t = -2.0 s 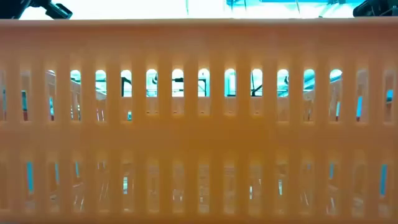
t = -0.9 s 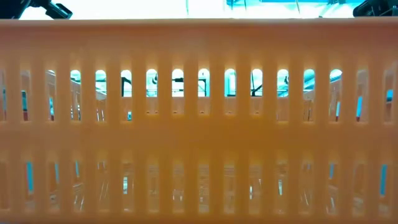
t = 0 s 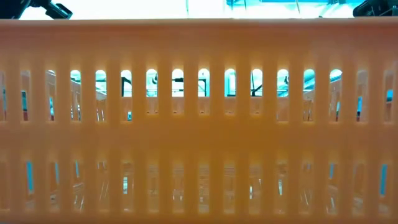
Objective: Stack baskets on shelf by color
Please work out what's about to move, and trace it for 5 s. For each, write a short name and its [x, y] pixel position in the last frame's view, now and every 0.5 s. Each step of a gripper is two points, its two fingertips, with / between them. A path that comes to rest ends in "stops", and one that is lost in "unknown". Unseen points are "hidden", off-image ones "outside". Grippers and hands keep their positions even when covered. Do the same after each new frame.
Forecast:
right gripper: outside [314, 16]/[320, 17] [322, 23]/[338, 26] [328, 27]/[347, 29] [315, 12]/[321, 16] [305, 11]/[308, 15] [301, 13]/[304, 16] [299, 11]/[302, 14] [298, 10]/[300, 14] [295, 14]/[298, 16] [292, 16]/[295, 17]

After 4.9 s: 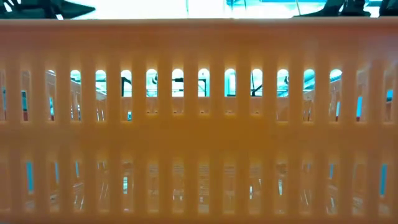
left gripper: [95, 9]/[90, 10] [46, 68]/[72, 65] [44, 93]/[72, 90] [48, 105]/[76, 102] [57, 116]/[83, 113] [61, 118]/[86, 115] [63, 118]/[88, 115] [65, 118]/[90, 115] [67, 118]/[92, 115] stops

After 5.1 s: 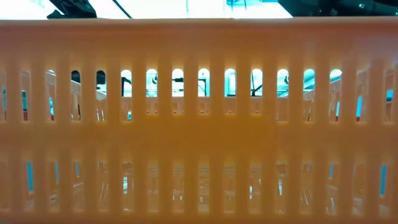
left gripper: [68, 121]/[93, 118] [62, 121]/[84, 119] [56, 121]/[75, 119] [64, 108]/[80, 106] [92, 73]/[105, 73] [139, 64]/[152, 64] [161, 100]/[174, 100] [160, 113]/[173, 113] [159, 117]/[174, 117] [157, 108]/[174, 108] [137, 68]/[157, 68]

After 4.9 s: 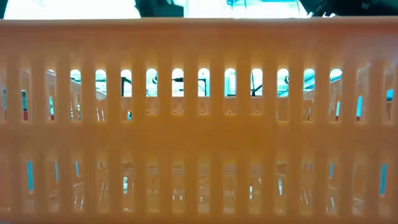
red plastic basket: hidden hidden hidden hidden [47, 113] [87, 32] [163, 1] [203, 78] hidden hidden hidden
left gripper: [149, 68]/[168, 68] [90, 65]/[115, 65] [73, 89]/[98, 88] [56, 113]/[81, 111] [53, 112]/[69, 112] [94, 27]/[102, 25] [152, 0]/[160, 0] [194, 70]/[200, 68] [203, 106]/[210, 106] [202, 112]/[211, 112] [197, 107]/[216, 107]

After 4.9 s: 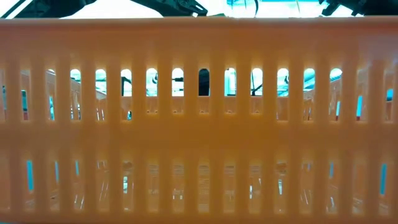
orange plastic basket: hidden hidden hidden hidden hidden hidden hidden [118, 18] [228, 46] [239, 88] [244, 98]
left gripper: [198, 112]/[216, 112] [196, 87]/[215, 86] [131, 79]/[154, 78] [67, 70]/[93, 70] [29, 54]/[53, 54] [31, 27]/[46, 27] [32, 10]/[41, 10] outside [220, 40]/[226, 37] [232, 81]/[237, 79] [236, 91]/[241, 90]

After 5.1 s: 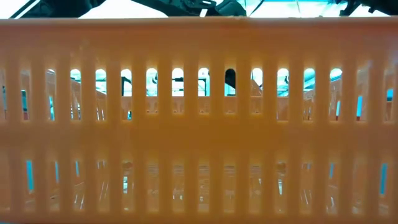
left gripper: [236, 93]/[241, 91] [235, 99]/[241, 97] [233, 102]/[244, 100] [229, 106]/[245, 103] [227, 112]/[244, 110] [229, 115]/[245, 113] [230, 115]/[245, 113] [231, 116]/[246, 114] [231, 118]/[246, 116] [235, 119]/[246, 117] [236, 119]/[245, 117]

